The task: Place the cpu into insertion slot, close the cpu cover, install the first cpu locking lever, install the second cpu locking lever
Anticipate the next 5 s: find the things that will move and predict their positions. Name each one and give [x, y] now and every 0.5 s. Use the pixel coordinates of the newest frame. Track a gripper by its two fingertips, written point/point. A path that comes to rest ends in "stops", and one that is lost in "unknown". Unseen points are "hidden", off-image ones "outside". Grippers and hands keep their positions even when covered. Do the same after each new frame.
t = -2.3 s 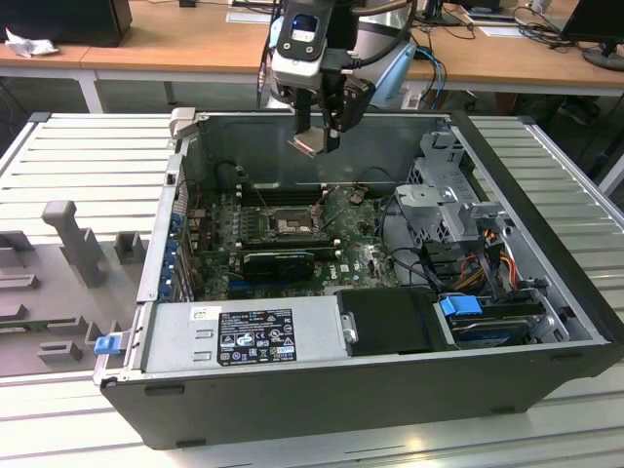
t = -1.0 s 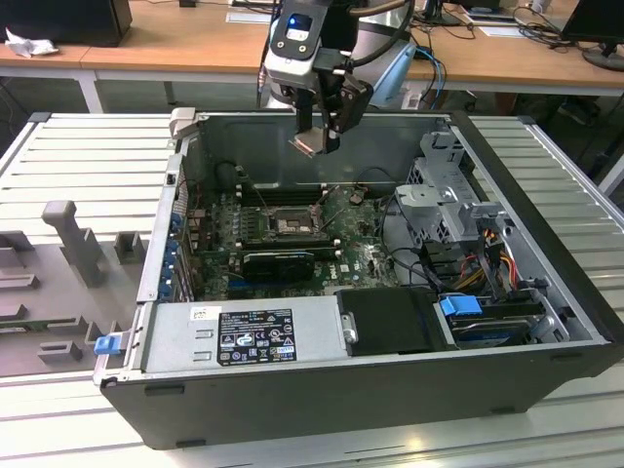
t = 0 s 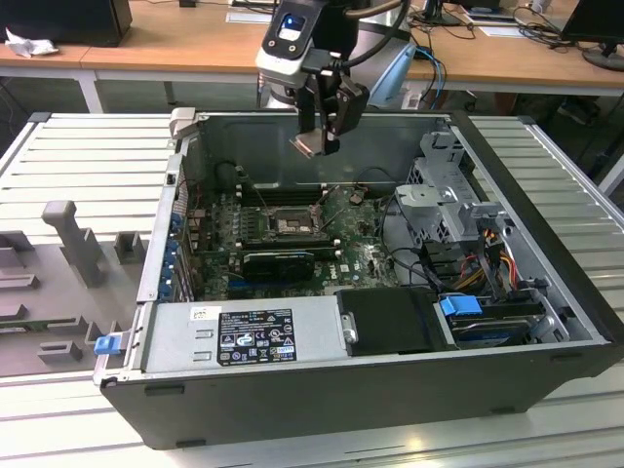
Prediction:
silver CPU chip: [313, 142] [313, 143] [313, 144] [313, 145] [312, 147] [312, 148] [313, 150] [313, 151] [311, 153] stops
gripper: [328, 153]/[309, 136] [328, 154]/[309, 136] [328, 155]/[310, 137] [327, 157]/[311, 138] [325, 159]/[311, 139] [323, 161]/[310, 141] [322, 162]/[312, 142] [321, 163]/[313, 143] [317, 166]/[310, 146] stops

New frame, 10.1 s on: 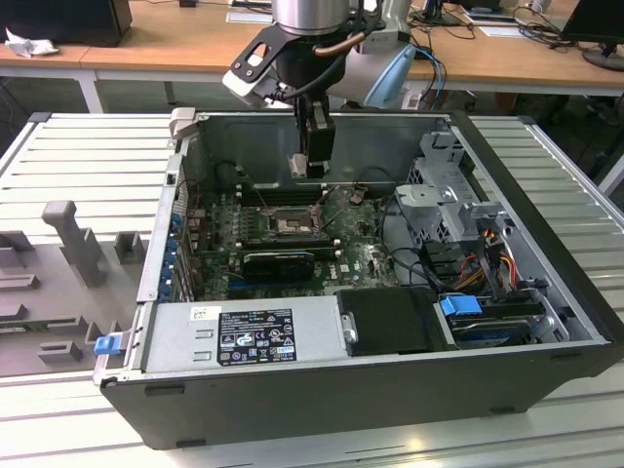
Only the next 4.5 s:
silver CPU chip: [308, 165] [306, 173] [305, 177] [305, 180] [303, 184] [301, 188] [299, 191] [297, 195] [297, 200] [297, 205]
gripper: [314, 178]/[308, 157] [312, 184]/[307, 163] [311, 188]/[307, 167] [310, 193]/[306, 172] [309, 197]/[305, 176] [309, 199]/[305, 178] [307, 203]/[305, 182] [300, 208]/[298, 187] [299, 214]/[297, 193] [299, 218]/[296, 198]

